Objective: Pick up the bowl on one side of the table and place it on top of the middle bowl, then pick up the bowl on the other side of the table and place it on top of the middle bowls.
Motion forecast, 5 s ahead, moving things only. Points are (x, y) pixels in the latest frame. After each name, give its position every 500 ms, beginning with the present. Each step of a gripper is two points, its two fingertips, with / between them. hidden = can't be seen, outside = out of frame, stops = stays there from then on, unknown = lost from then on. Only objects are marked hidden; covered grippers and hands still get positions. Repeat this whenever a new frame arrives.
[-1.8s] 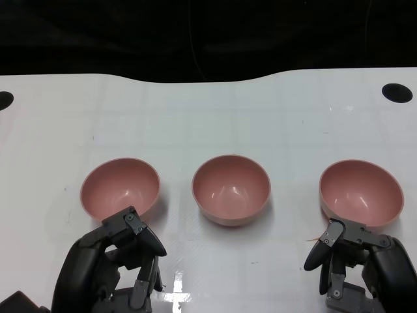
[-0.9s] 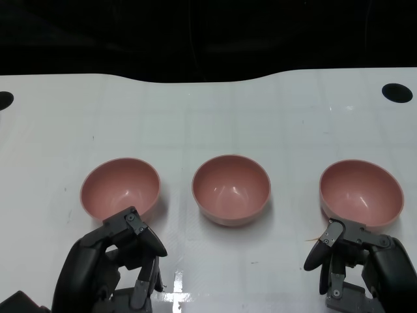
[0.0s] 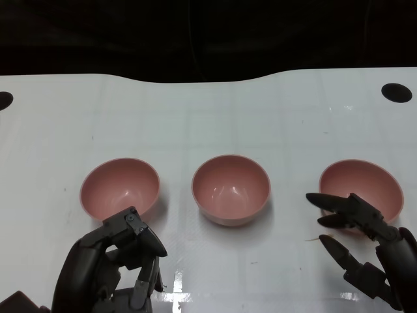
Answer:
pink bowl: (361, 196) (361, 196) (361, 196) (353, 182) (344, 167) (336, 153) (285, 158) (233, 164) (232, 171) (230, 179) (229, 184)
right gripper: (320, 237)/(306, 195) (321, 241)/(324, 170) (338, 237)/(335, 174) (329, 221)/(329, 172) (321, 206)/(323, 170) (312, 190)/(317, 168) (273, 198)/(271, 178) (233, 206)/(225, 187) (234, 209)/(220, 182) (234, 212)/(214, 177) (242, 215)/(218, 180)

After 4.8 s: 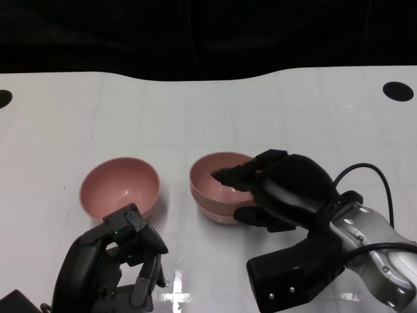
left gripper: (163, 286)/(167, 252) (165, 285)/(169, 251) (167, 284)/(171, 249) (168, 282)/(172, 247) (167, 279)/(170, 245) (163, 275)/(167, 242) (157, 261)/(161, 212) (151, 242)/(154, 165) (142, 236)/(152, 166) (133, 234)/(149, 183) (132, 224)/(143, 195)
right gripper: (234, 214)/(211, 173) (253, 218)/(229, 189) (272, 222)/(246, 204) (291, 225)/(264, 214) (306, 251)/(281, 226) (319, 276)/(303, 248) (323, 281)/(312, 257) (322, 281)/(311, 259) (321, 282)/(310, 260) stops

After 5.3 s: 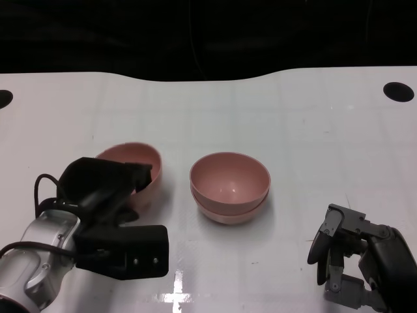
pink bowl: (124, 178) (145, 143) (195, 127) (225, 146) (233, 175) (233, 177) stops
left gripper: (139, 216)/(148, 184) (157, 185)/(164, 160) (197, 172)/(206, 147) (220, 191)/(234, 165) (222, 210)/(240, 187) (219, 209)/(240, 164) (216, 208)/(240, 142) (208, 215)/(219, 140) (183, 224)/(188, 200) (170, 280)/(175, 234) (165, 284)/(171, 239)
right gripper: (319, 284)/(308, 263) (319, 285)/(308, 264) (319, 286)/(308, 265) (318, 288)/(307, 267) (318, 288)/(307, 267) (318, 288)/(307, 267) (317, 288)/(306, 267) (317, 288)/(304, 267) (316, 289)/(302, 267) (317, 290)/(304, 268) (322, 295)/(307, 270)

